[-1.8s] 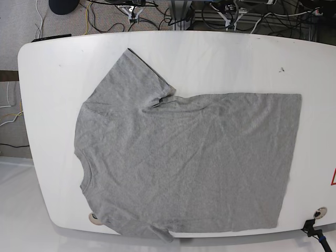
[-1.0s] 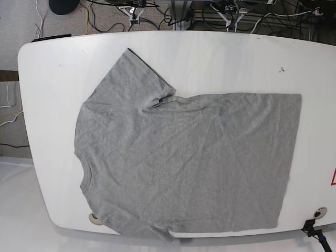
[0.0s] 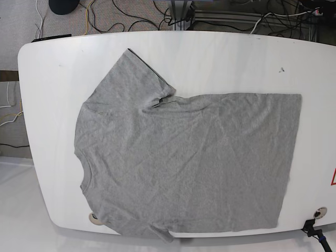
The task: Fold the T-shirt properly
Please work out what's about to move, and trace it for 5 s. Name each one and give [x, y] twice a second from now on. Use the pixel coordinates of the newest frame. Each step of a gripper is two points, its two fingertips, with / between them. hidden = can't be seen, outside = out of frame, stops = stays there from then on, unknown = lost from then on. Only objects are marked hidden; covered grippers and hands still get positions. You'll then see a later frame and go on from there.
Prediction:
robot's left gripper: outside outside [255, 5]/[255, 5] [294, 49]/[294, 49] [293, 74]/[293, 74] [295, 86]/[295, 86] [304, 103]/[285, 100] [303, 102]/[287, 101] [279, 104]/[265, 102] [277, 109]/[263, 106] [280, 114]/[266, 111]
robot's right gripper: outside outside outside [91, 10]/[90, 10] [90, 20]/[90, 20] [88, 47]/[88, 47] [87, 44]/[73, 45] [88, 47]/[74, 47] stops

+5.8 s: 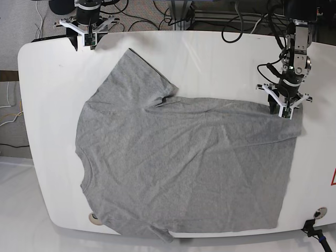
robot's left gripper: [280, 117]/[271, 115] [277, 116]/[267, 114] [274, 111]/[264, 109] [279, 112]/[260, 108] [279, 113]/[260, 108] [282, 112]/[263, 107] [282, 109]/[263, 104] [291, 110]/[272, 106] [301, 105]/[284, 104] [304, 105]/[287, 105] [303, 102]/[286, 102]
robot's right gripper: [87, 50]/[74, 51] [80, 52]/[79, 52] [84, 59]/[84, 59] [106, 59]/[89, 59] [116, 64]/[101, 62] [125, 64]/[113, 60] [128, 57]/[118, 52] [131, 63]/[121, 58] [134, 68]/[124, 64] [141, 72]/[132, 67] [128, 69]/[126, 68]

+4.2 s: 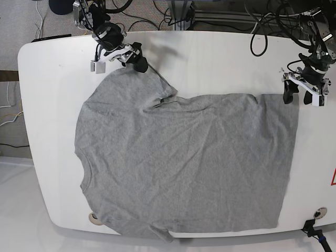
grey T-shirt: [181, 155] [181, 155] [181, 155] [181, 155] [181, 155] [181, 155] [182, 153] [183, 148] [186, 133] [187, 128] [187, 135]
robot's left gripper: [304, 105]/[287, 105] [303, 102]/[286, 102] [303, 102]/[286, 102] [305, 97]/[289, 100] [294, 105]/[279, 107] [289, 109]/[277, 111] [282, 112]/[281, 112] [286, 94]/[286, 94] [297, 69]/[297, 69] [289, 79]/[289, 79] [285, 99]/[285, 99]
robot's right gripper: [140, 71]/[130, 67] [139, 72]/[130, 67] [128, 68]/[128, 68] [128, 69]/[128, 68] [128, 67]/[128, 67] [128, 68]/[128, 68] [128, 68]/[128, 68] [128, 61]/[128, 61] [124, 35]/[124, 35] [122, 56]/[121, 56] [120, 92]/[120, 92]

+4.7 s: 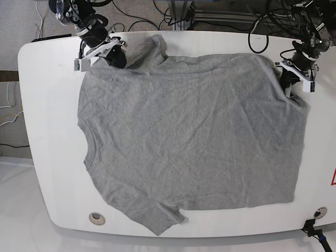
grey T-shirt: [187, 129] [187, 139] [187, 150] [187, 155] [187, 157] [186, 159] [186, 159] stops
robot's left gripper: [283, 89]/[282, 89] [295, 119]/[294, 119] [297, 143]/[296, 143] [297, 148]/[297, 148] [302, 159]/[302, 160] [307, 159]/[297, 160] [317, 146]/[303, 144] [312, 134]/[298, 131] [313, 134]/[298, 131] [312, 133]/[298, 130] [311, 123]/[298, 122]
robot's right gripper: [121, 70]/[121, 69] [119, 105]/[119, 105] [116, 133]/[116, 133] [109, 151]/[109, 151] [105, 160]/[104, 160] [104, 164]/[96, 161] [98, 141]/[79, 141] [94, 113]/[74, 115] [92, 105]/[73, 105] [86, 105]/[84, 105] [86, 104]/[84, 104]

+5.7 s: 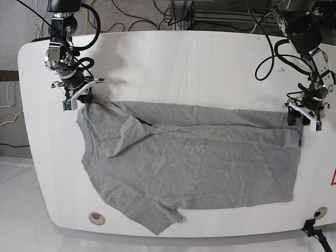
grey T-shirt: [184, 157] [184, 157] [184, 157] [184, 157] [184, 157] [186, 151] [187, 134] [182, 116] [180, 109] stops
robot's left gripper: [302, 127]/[289, 127] [304, 125]/[291, 126] [306, 125]/[293, 124] [305, 123]/[292, 123] [295, 124]/[294, 124] [297, 118]/[296, 118] [299, 89]/[298, 89] [291, 65]/[289, 65] [289, 60]/[288, 60] [295, 62]/[288, 60] [297, 61]/[289, 59]
robot's right gripper: [86, 104]/[84, 104] [87, 104]/[85, 104] [87, 104]/[85, 104] [88, 103]/[85, 103] [89, 103]/[87, 103] [89, 100]/[88, 100] [84, 68]/[83, 68] [78, 50]/[77, 50] [79, 45]/[78, 45] [79, 46]/[78, 47] [80, 48]/[76, 48]

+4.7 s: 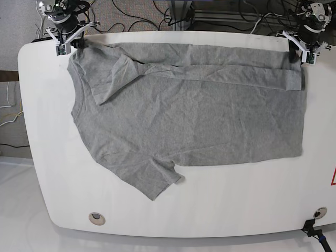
robot's left gripper: [296, 62]/[288, 60] [297, 62]/[289, 59] [311, 76]/[291, 68] [326, 112]/[304, 108] [325, 141]/[305, 141] [321, 140]/[304, 142] [308, 141]/[293, 144] [308, 144]/[292, 147] [309, 144]/[293, 147] [315, 142]/[300, 147] [309, 142]/[293, 147]
robot's right gripper: [79, 48]/[78, 48] [81, 52]/[69, 51] [81, 66]/[65, 66] [89, 99]/[72, 99] [92, 139]/[76, 137] [93, 153]/[79, 150] [94, 161]/[81, 158] [103, 157]/[90, 154] [103, 153]/[102, 153] stops

